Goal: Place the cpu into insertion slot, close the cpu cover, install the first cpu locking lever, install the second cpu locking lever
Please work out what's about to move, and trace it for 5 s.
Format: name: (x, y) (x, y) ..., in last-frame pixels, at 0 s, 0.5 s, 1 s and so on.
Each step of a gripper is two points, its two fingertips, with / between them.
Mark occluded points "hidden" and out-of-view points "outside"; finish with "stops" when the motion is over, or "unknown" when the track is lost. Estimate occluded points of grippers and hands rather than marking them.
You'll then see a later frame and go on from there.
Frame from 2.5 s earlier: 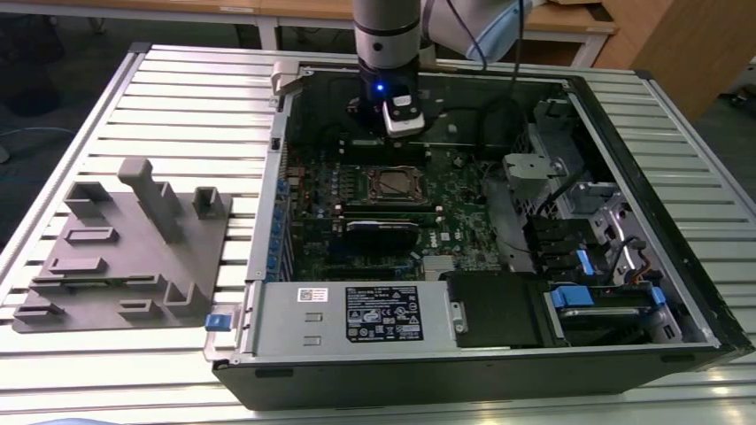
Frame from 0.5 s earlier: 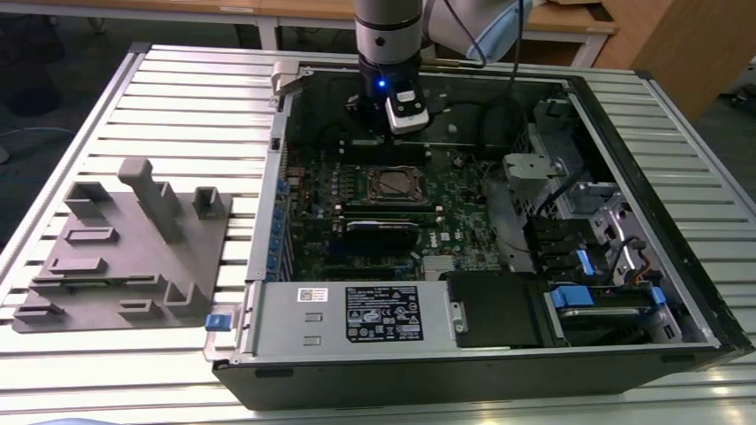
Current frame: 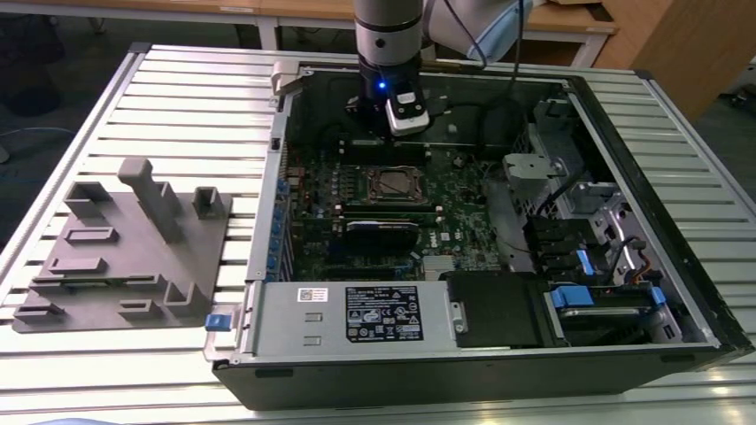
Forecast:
gripper: (392, 154)/(391, 154) (392, 159)/(392, 159) (393, 162)/(392, 162) (393, 166)/(393, 166) (393, 170)/(393, 169) (393, 170)/(393, 170) (393, 170)/(393, 170) (393, 172)/(393, 172) (398, 173)/(397, 173) stops

